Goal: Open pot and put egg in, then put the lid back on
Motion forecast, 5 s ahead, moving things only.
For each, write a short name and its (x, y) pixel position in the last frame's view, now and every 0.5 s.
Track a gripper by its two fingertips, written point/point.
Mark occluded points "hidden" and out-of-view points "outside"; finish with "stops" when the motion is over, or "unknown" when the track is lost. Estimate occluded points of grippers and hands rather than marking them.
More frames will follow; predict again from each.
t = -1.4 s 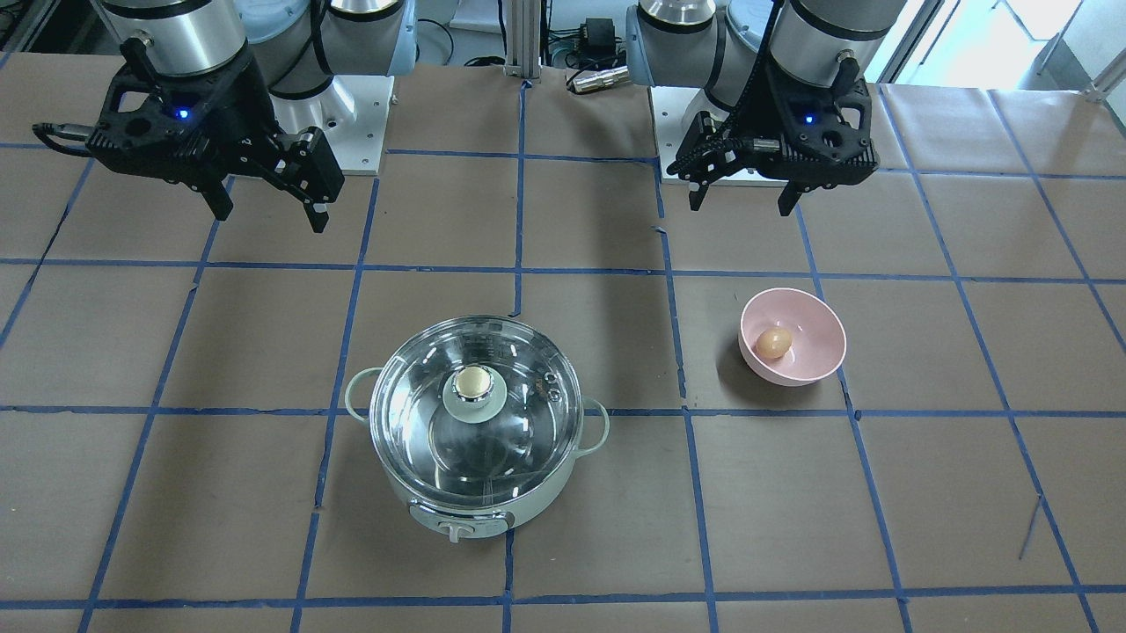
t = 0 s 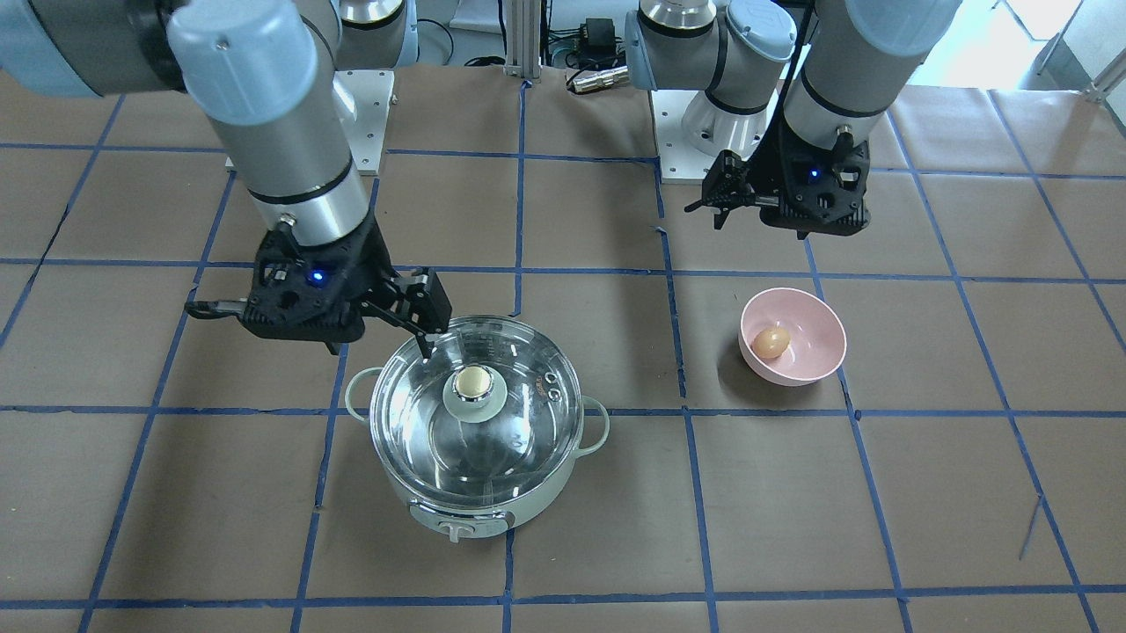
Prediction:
glass pot lid with knob: (475, 408) (475, 408) (475, 408) (475, 408) (475, 408) (475, 408) (463, 396) (439, 378) (315, 328) (236, 292) (236, 287)
robot's left gripper: (793, 232)/(717, 223) (821, 264)/(757, 251) (819, 301)/(759, 287) (818, 322)/(759, 310) (818, 327)/(760, 315) (815, 328)/(757, 317) (807, 340)/(750, 328) (805, 346)/(749, 333) (801, 348)/(746, 335) stops
robot's right gripper: (418, 353)/(334, 348) (470, 401)/(392, 396) (500, 415)/(423, 409) (515, 415)/(439, 409) (509, 411)/(433, 405) (496, 411)/(445, 406) (488, 404)/(448, 400) (456, 378)/(413, 374) (307, 320)/(260, 313) (241, 291)/(195, 284) (243, 283)/(197, 277)

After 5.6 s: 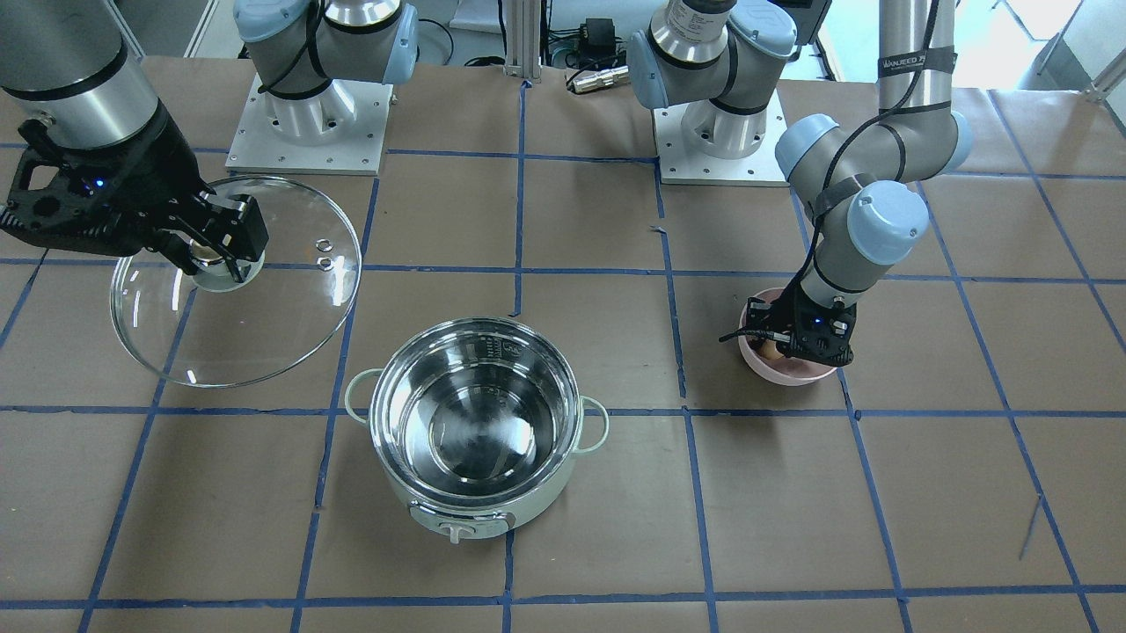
glass pot lid with knob: (236, 281) (235, 281) (235, 280) (233, 279) (227, 271) (219, 269) (210, 267) (236, 276) (318, 324) (400, 372) (467, 411)
brown egg: (769, 346) (751, 336) (733, 326) (698, 325) (521, 400) (503, 409) (492, 415) (487, 404) hidden hidden hidden
robot's left gripper: (784, 353)/(755, 346) (788, 355)/(758, 348) (791, 336)/(759, 328) (716, 324)/(679, 321) (546, 393)/(506, 392) (502, 413)/(466, 411) (516, 401)/(456, 396) (590, 309)/(508, 303) (703, 212)/(621, 206) (755, 184)/(674, 182) (758, 182)/(676, 180)
robot's right gripper: (242, 281)/(196, 275) (240, 280)/(194, 275) (240, 280)/(194, 275) (240, 277)/(194, 272) (233, 271)/(188, 266) (215, 268)/(169, 263) (213, 266)/(167, 261) (243, 273)/(197, 269) (354, 330)/(310, 325) (450, 390)/(406, 386) (479, 415)/(438, 411)

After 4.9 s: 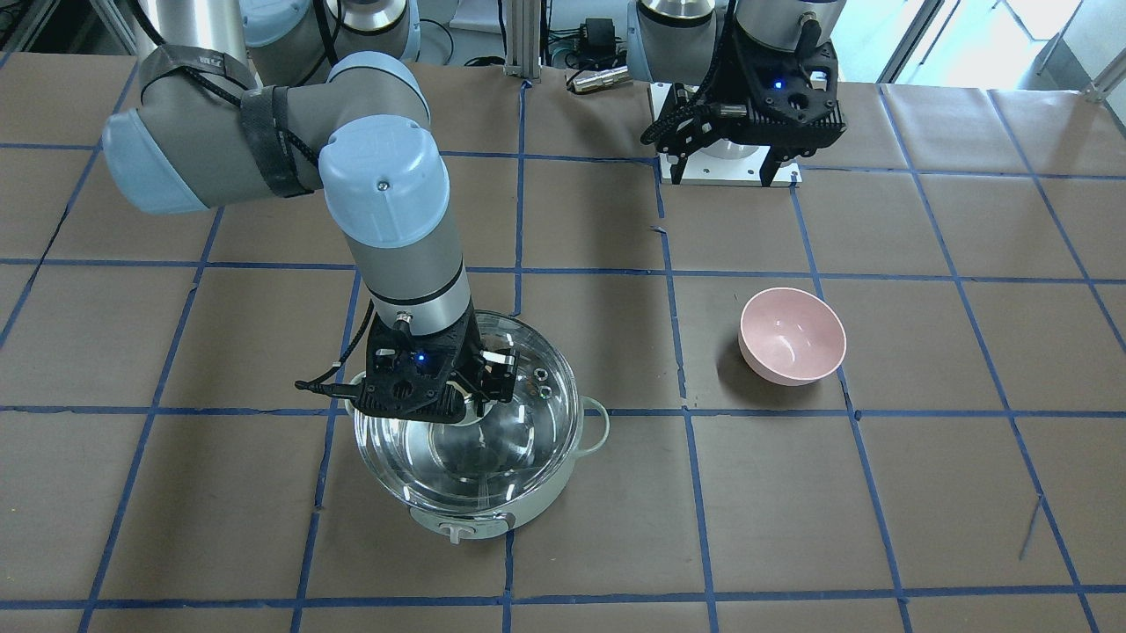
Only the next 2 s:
robot's right gripper: (478, 414)/(436, 410) (489, 411)/(448, 407) (496, 415)/(445, 412) (450, 427)/(365, 424) (283, 369)/(189, 360)

